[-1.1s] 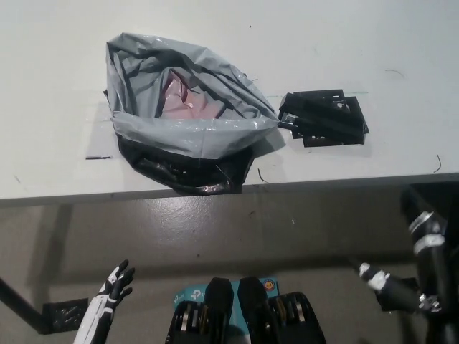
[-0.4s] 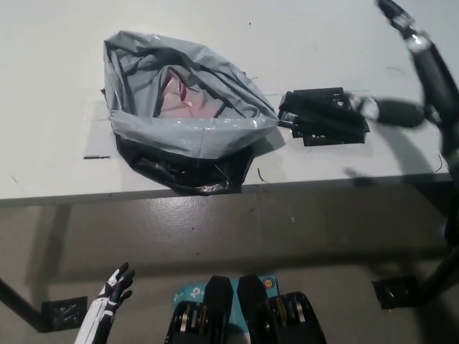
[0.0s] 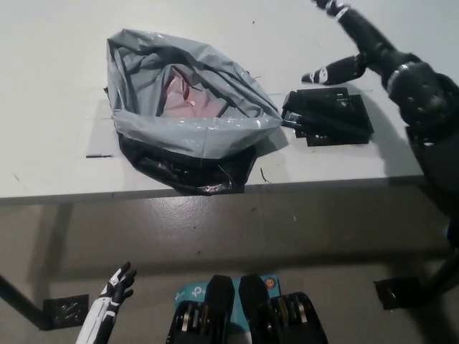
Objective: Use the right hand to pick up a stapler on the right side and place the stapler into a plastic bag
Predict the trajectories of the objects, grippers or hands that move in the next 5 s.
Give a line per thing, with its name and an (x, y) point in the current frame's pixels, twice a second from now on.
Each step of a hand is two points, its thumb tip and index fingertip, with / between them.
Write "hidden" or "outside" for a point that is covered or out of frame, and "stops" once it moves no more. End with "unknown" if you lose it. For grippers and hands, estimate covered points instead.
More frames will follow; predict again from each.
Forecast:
black stapler: (323, 118) (323, 118) (323, 118) (325, 111) (315, 70) (281, 20) (201, 34) (183, 88) (197, 108) stops
left hand: (136, 271)/(129, 262) (139, 269)/(133, 261) (143, 269)/(138, 260) (138, 283)/(139, 257) (138, 280)/(141, 254) (138, 281)/(141, 255) (139, 289)/(141, 263) (141, 295)/(143, 267) (146, 296)/(148, 267) (147, 285)/(148, 256) (148, 270)/(149, 241)
right hand: (302, 79)/(310, 0) (311, 125)/(316, 64) (316, 129)/(321, 72) (312, 116)/(330, 86) (303, 72)/(324, 52) (274, 21)/(294, 5) (189, 34)/(212, 15) (167, 92)/(185, 55) (172, 85)/(179, 29) (196, 8)/(230, 0) (271, 82)/(310, 34)

